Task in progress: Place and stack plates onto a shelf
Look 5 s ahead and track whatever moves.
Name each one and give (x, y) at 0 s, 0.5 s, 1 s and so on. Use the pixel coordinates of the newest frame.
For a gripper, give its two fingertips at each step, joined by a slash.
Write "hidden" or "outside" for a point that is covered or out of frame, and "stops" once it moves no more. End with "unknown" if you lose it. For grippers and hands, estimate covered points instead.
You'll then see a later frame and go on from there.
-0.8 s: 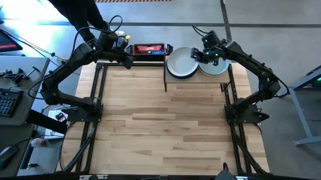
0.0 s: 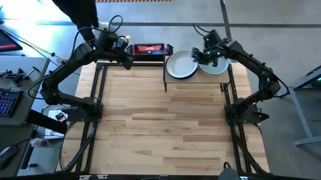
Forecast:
robot's left gripper: (133, 56)/(135, 59) (133, 56)/(135, 59) (132, 58)/(135, 60) (132, 71)/(134, 74) (133, 79)/(134, 83) (133, 90)/(134, 94) (132, 95)/(133, 98) (132, 95)/(133, 98) (129, 97)/(131, 100) stops
robot's right gripper: (194, 62)/(196, 62) (197, 58)/(200, 59) (195, 69)/(198, 69) (199, 71)/(201, 69) (203, 86)/(204, 84) (198, 94)/(199, 92) (197, 99)/(197, 97) (197, 101)/(197, 99) stops

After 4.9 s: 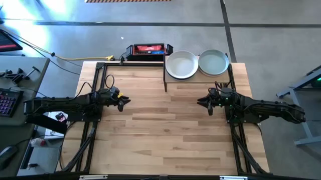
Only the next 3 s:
robot's right gripper: (197, 102)/(197, 100) (198, 99)/(199, 97) (202, 95)/(202, 93) stops

